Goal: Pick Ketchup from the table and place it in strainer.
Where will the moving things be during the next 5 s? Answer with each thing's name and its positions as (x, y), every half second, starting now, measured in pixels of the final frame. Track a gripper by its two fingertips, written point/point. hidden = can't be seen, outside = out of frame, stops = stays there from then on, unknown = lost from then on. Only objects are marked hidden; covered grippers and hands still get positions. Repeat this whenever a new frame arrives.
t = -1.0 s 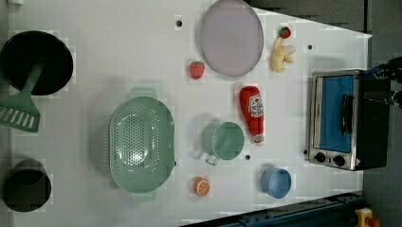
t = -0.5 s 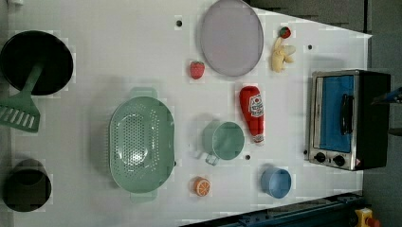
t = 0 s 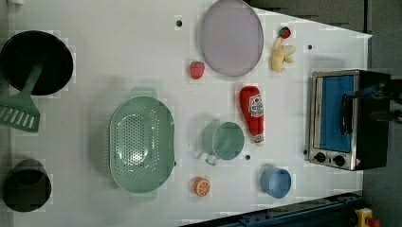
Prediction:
red plush ketchup bottle: (252, 112) (252, 112) (252, 112) (252, 112) (252, 113) (251, 112) (263, 113) (277, 114) (238, 134) (165, 154) (139, 143)
black two-finger gripper: (352, 95)/(371, 116) (296, 107)/(309, 107) (270, 111)/(286, 111) (254, 115)/(271, 115) (244, 119)/(260, 117) (247, 119)/(257, 117) (256, 119)/(267, 119) (266, 120)/(278, 121) (225, 139)/(239, 139) (151, 156)/(165, 156) (134, 144)/(154, 145)

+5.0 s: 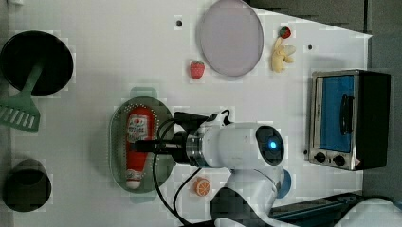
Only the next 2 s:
black two-finger gripper: (130, 146)/(150, 147) (175, 121)/(193, 125) (240, 109)/(257, 116) (320, 106)/(336, 118) (387, 103)/(400, 119)

